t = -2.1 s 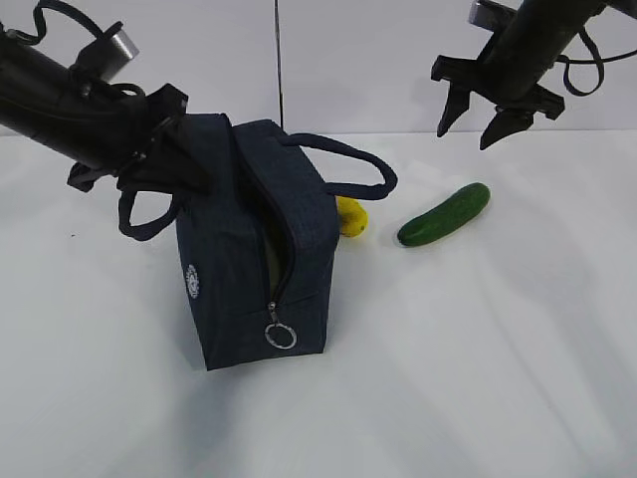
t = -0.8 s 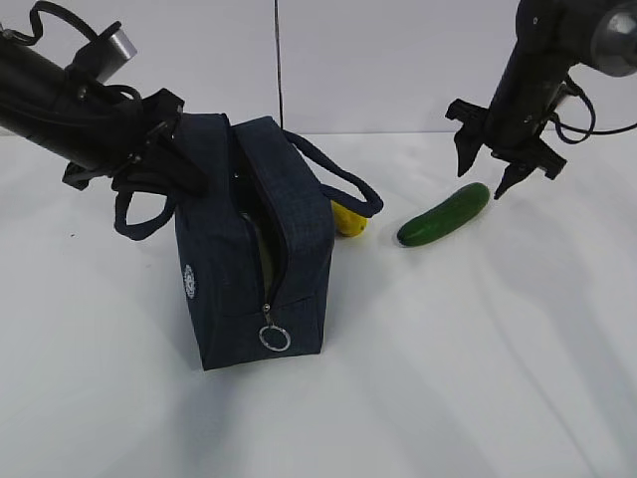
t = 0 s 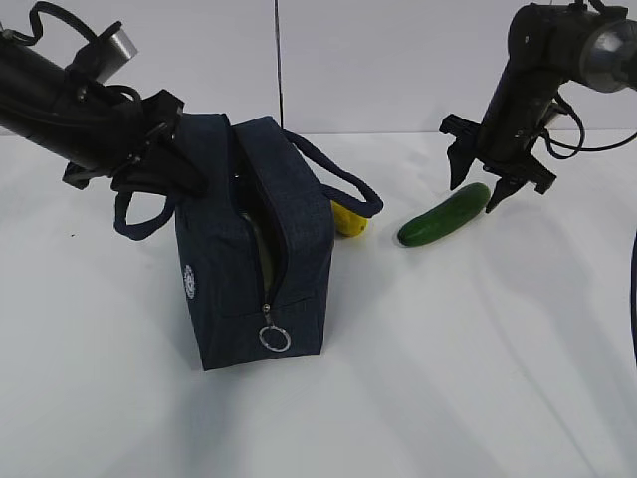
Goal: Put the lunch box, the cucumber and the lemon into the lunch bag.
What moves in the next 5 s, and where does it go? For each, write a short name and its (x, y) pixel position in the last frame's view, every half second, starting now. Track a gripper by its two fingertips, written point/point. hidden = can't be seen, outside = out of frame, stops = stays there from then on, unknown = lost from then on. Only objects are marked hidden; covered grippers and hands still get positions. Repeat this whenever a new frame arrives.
green cucumber: (445, 216) (445, 216) (446, 208) (435, 145) (394, 82) (305, 48) (261, 69) (259, 69) (260, 71) (262, 119) (264, 168)
robot's right gripper: (453, 192)/(485, 212) (444, 205)/(474, 225) (448, 207)/(469, 222) (444, 154)/(467, 166) (386, 62)/(407, 77) (302, 18)/(318, 36) (237, 50)/(259, 65) (251, 45)/(273, 58) (245, 46)/(268, 57) (254, 86)/(278, 97) (243, 143)/(268, 152)

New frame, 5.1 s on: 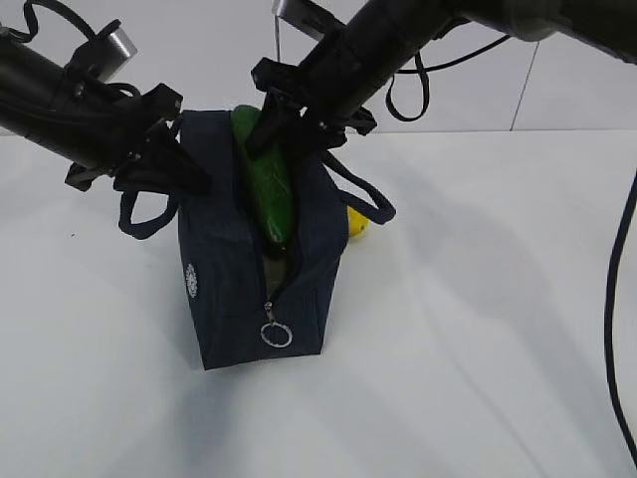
navy lunch bag: (259, 240) (262, 240) (260, 240) (253, 239) (232, 236) (205, 233) (179, 230) stops
green cucumber: (265, 176) (270, 192) hidden hidden (247, 234) hidden hidden hidden hidden hidden hidden
robot's left gripper: (213, 195)/(213, 195) (214, 195)/(214, 195) (214, 194)/(214, 194) (209, 197)/(209, 197) (171, 195)/(171, 195) (133, 193)/(133, 193) (116, 177)/(116, 177) stops
robot's right gripper: (246, 151)/(270, 160) (249, 166)/(274, 174) (234, 186)/(266, 198) (221, 146)/(256, 160) (266, 84)/(302, 85) (331, 103)/(365, 91) (332, 162)/(364, 149) (327, 198)/(366, 181) (327, 225)/(365, 208) (320, 212)/(355, 194) (319, 216)/(354, 199)

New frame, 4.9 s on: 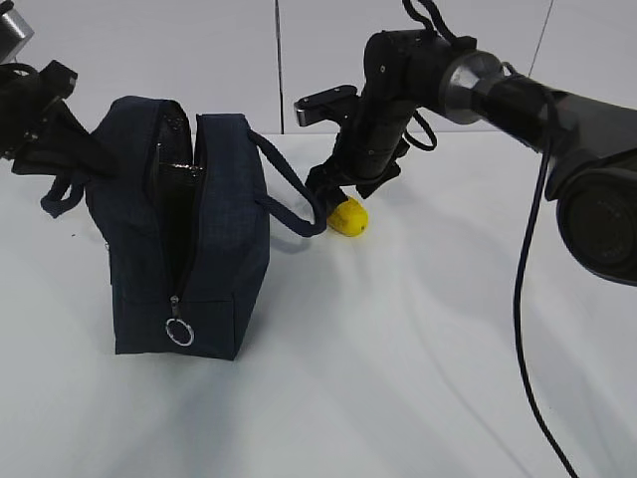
navy lunch bag: (181, 228) (181, 228) (181, 228) (181, 228) (181, 228) (181, 228) (181, 228) (181, 228) (183, 224) (188, 220) (192, 216)
yellow lemon: (345, 215) (345, 215) (345, 215) (345, 215) (345, 216) (349, 195) (308, 116) (250, 80) (210, 77) (214, 102) (216, 117)
robot's left gripper: (117, 174)/(118, 174) (117, 174)/(117, 173) (117, 172)/(117, 172) (117, 172)/(117, 172) (117, 171)/(117, 171) (117, 171)/(117, 171) (117, 171)/(117, 171) (117, 171)/(117, 171) (121, 166)/(121, 166) (130, 160)/(130, 160) (135, 154)/(135, 154)
robot's right gripper: (319, 215)/(354, 197) (318, 220)/(352, 203) (317, 220)/(351, 204) (318, 231)/(352, 215) (325, 230)/(351, 218) (331, 209)/(354, 199) (290, 128)/(316, 126) (228, 83)/(255, 89) (189, 79)/(217, 86) (192, 105)/(219, 110) (194, 117)/(221, 121)

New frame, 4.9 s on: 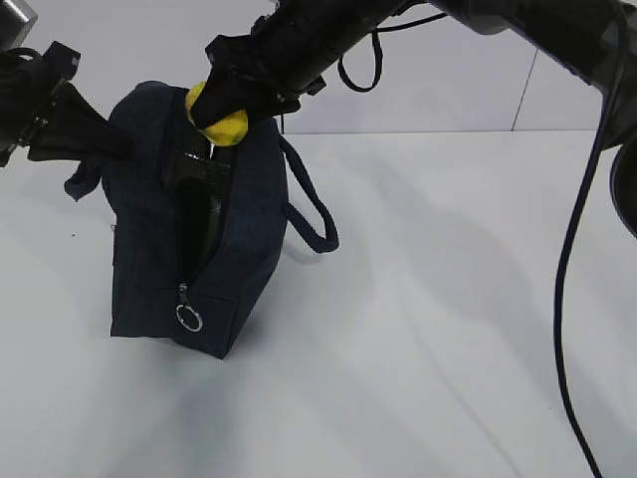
navy lunch bag: (191, 217) (193, 214) (193, 214) (193, 214) (191, 216) (187, 218) (185, 220) (186, 221) (209, 215) (255, 203) (304, 192)
green cucumber: (191, 232) (193, 229) (193, 229) (196, 227) (196, 227) (194, 228) (193, 229) (191, 229) (206, 223) (246, 207) (291, 194)
yellow lemon: (217, 115) (213, 123) (205, 168) (209, 221) hidden hidden hidden hidden hidden hidden hidden
pale green lunch box: (197, 250) (200, 248) (200, 248) hidden hidden hidden hidden hidden (217, 247) (262, 235) (310, 225)
robot's left gripper: (133, 156)/(133, 155) (139, 150)/(139, 150) (139, 150)/(139, 150) (139, 150)/(139, 150) (131, 159)/(132, 159) (131, 159)/(131, 159) (131, 159)/(131, 159) (131, 159)/(131, 159) (131, 160)/(131, 160) (185, 168)/(185, 168) (253, 154)/(254, 154)
robot's right gripper: (194, 117)/(221, 121) (189, 127)/(216, 131) (185, 127)/(217, 131) (184, 127)/(217, 131) (240, 111)/(273, 104) (258, 107)/(295, 106) (240, 142)/(277, 145) (243, 168)/(267, 170) (261, 163)/(261, 163) (287, 132)/(287, 132) (349, 125)/(349, 125)

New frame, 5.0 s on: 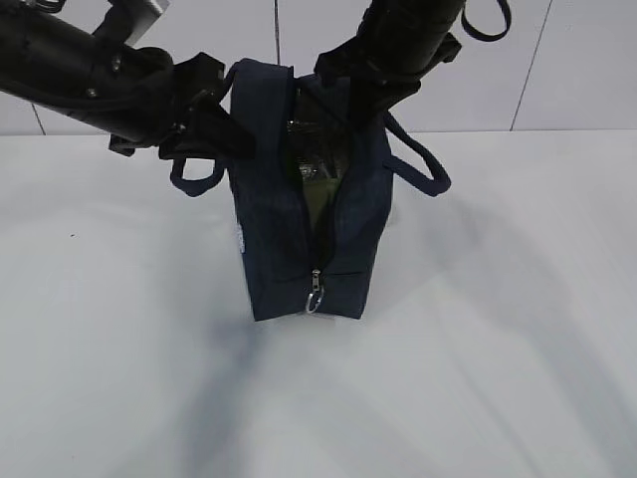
navy lunch bag: (310, 191) (328, 197) (344, 202) (342, 202) (335, 199) stops
pale green lunch box: (316, 224) (333, 229) (348, 233) (347, 232) (341, 228) stops
robot's left gripper: (258, 154)/(258, 154) (290, 162)/(290, 162) (291, 165)/(291, 165) (283, 151)/(283, 151) (278, 148)/(278, 147) (279, 148)/(279, 148) (279, 148)/(279, 148) (279, 148)/(279, 148) (282, 151)/(283, 150) (285, 159)/(301, 153) (237, 146)/(260, 126)
robot's right gripper: (354, 123)/(354, 123) (392, 111)/(392, 111) (386, 143)/(386, 143) (378, 160)/(378, 160) (372, 150)/(372, 150) (353, 143)/(369, 140) (337, 87)/(365, 84) (339, 64)/(367, 68) (343, 129)/(368, 129) (348, 202)/(371, 196) (349, 203)/(371, 194)

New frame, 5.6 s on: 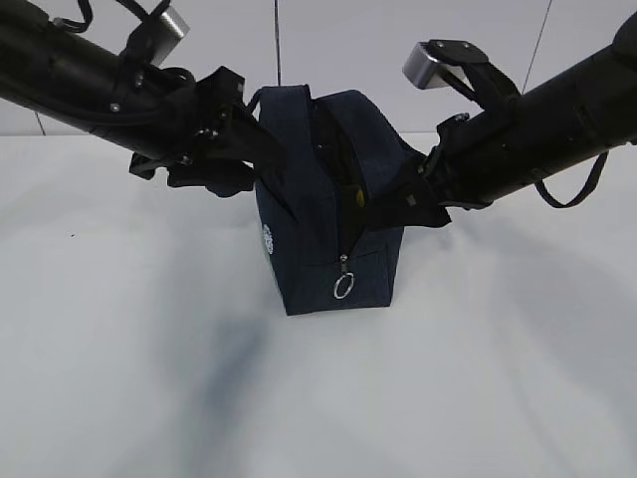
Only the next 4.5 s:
robot's left gripper: (263, 184)/(290, 167) (280, 199)/(305, 182) (291, 209)/(314, 189) (302, 199)/(310, 192) (307, 197)/(307, 196) stops
robot's right gripper: (358, 224)/(379, 212) (360, 245)/(381, 232) (357, 239)/(377, 225) (354, 253)/(374, 239) (344, 284)/(359, 266) (355, 329)/(368, 309) (387, 294)/(402, 273) (396, 289)/(420, 273) (348, 339)/(361, 312) (331, 315)/(343, 289)

